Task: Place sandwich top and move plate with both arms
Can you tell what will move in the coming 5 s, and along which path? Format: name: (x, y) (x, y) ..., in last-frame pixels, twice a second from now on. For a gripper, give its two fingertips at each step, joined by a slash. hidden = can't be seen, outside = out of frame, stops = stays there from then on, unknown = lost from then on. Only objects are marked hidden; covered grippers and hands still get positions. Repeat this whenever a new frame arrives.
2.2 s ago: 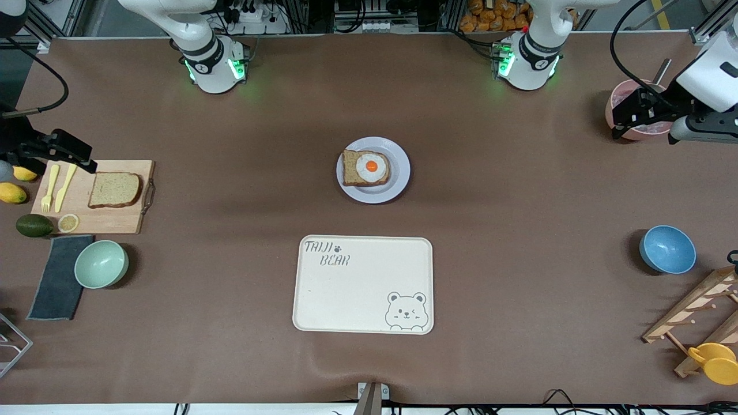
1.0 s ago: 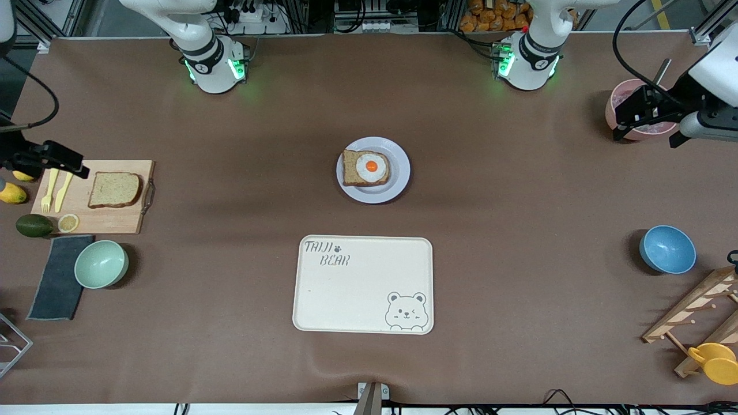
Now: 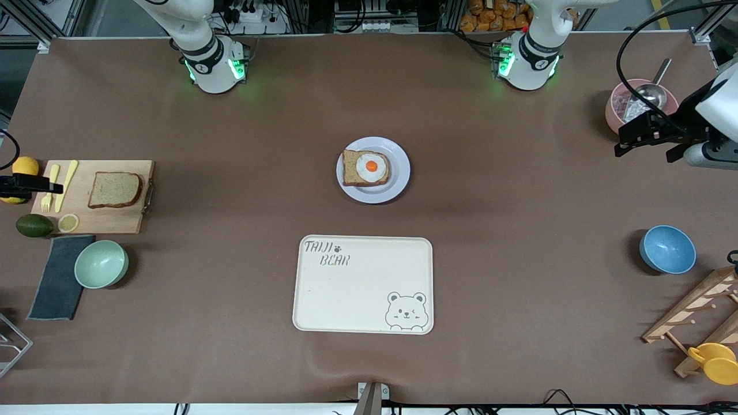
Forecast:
plain bread slice: (115, 190) (115, 190) (115, 190) (115, 190) (116, 190) (118, 189) (121, 189) (154, 190) (193, 191) (253, 189) (312, 185)
robot's left gripper: (617, 154)/(664, 159) (625, 162)/(670, 165) (614, 168)/(658, 172) (585, 178)/(621, 182) (580, 186)/(612, 189) (622, 200)/(651, 198) (647, 201)/(678, 198) (645, 210)/(673, 206) (589, 218)/(615, 217) (572, 233)/(594, 229) (553, 249)/(574, 243)
robot's right gripper: (32, 194)/(62, 190) (42, 188)/(66, 182) (61, 196)/(80, 193) (76, 201)/(91, 196) (86, 198)/(99, 195) (93, 197)/(95, 196) (98, 197)/(99, 196) (124, 200)/(124, 200) (165, 200)/(165, 200) (224, 197)/(224, 197) (288, 192)/(289, 191)

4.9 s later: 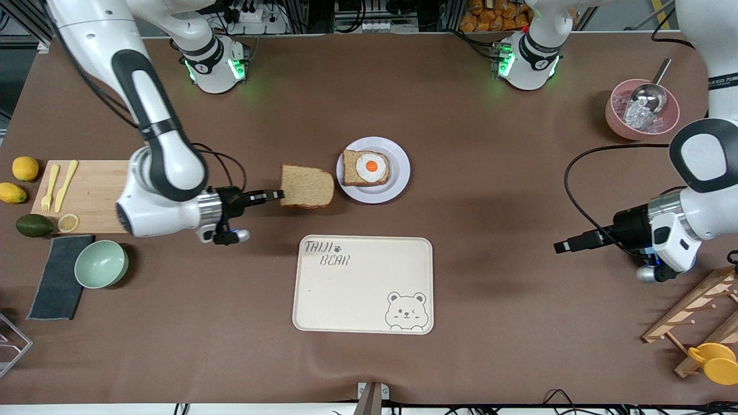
plain bread slice: (307, 187) (354, 170) (366, 159) stops
robot's left gripper: (556, 249)/(577, 243) (497, 255)/(516, 248) (457, 245)/(478, 240) (435, 215)/(458, 211) (423, 196)/(445, 193) (412, 187)/(432, 188) (412, 177)/(431, 181) (408, 170)/(423, 176) (406, 166)/(421, 173) (402, 167)/(415, 175) (397, 168)/(410, 176)
robot's right gripper: (282, 193)/(283, 193) (331, 176)/(332, 176) (345, 163)/(346, 163) (347, 163)/(348, 163) (343, 165)/(352, 163) (330, 182)/(347, 179) (263, 198)/(285, 193) (192, 209)/(217, 205) (134, 224)/(163, 211) (42, 182)/(84, 167) (30, 160)/(74, 151)

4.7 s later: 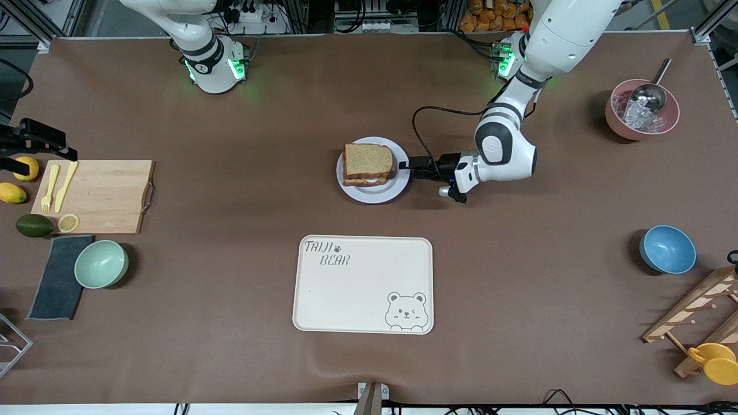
plain bread slice: (368, 161) (368, 161) (368, 161) (367, 161) (364, 168) (362, 178) (355, 199) (359, 245) (363, 277) (363, 291) (358, 294)
round white plate: (374, 171) (374, 171) (374, 171) (373, 171) (372, 172) (371, 179) (363, 197) (365, 238) (368, 268) (367, 282) (364, 285)
bread slice with fried egg: (367, 168) (367, 168) (367, 168) (366, 168) (364, 173) (361, 182) (354, 201) (356, 244) (359, 276) (359, 290) (355, 292)
robot's left gripper: (399, 167)/(413, 174) (395, 169)/(408, 177) (393, 169)/(406, 176) (391, 169)/(400, 174) (395, 171)/(396, 171) (394, 178)/(395, 178) (387, 192)/(388, 193) (391, 233)/(392, 233) (389, 253)/(390, 252) (389, 269)/(390, 268) (384, 270)/(385, 269)

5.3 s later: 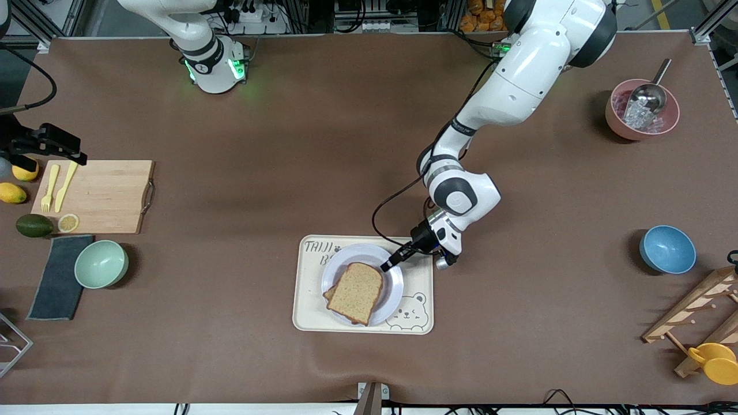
robot's left gripper: (383, 269)/(384, 268) (384, 275)/(394, 268) (395, 279)/(407, 270) (411, 281)/(424, 271) (437, 278)/(452, 267) (478, 278)/(494, 267) (502, 282)/(524, 275) (514, 286)/(542, 286) (535, 279)/(564, 287) (562, 257)/(594, 264) (592, 226)/(632, 230)

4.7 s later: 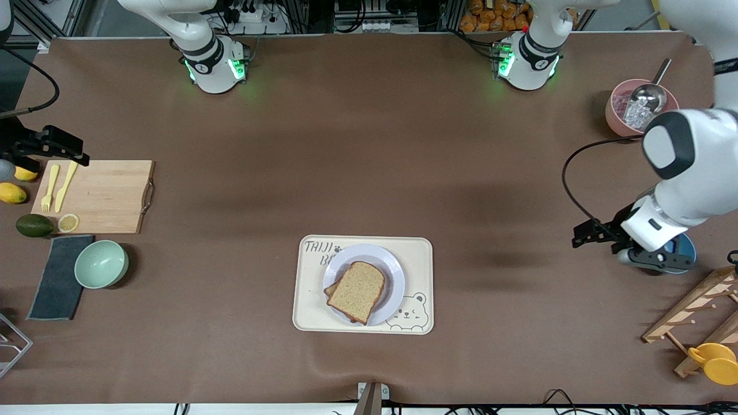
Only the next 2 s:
robot's left gripper: (576, 244)/(612, 249) (588, 201)/(629, 205) (585, 155)/(629, 158) (613, 151)/(663, 150) (615, 154)/(664, 153)

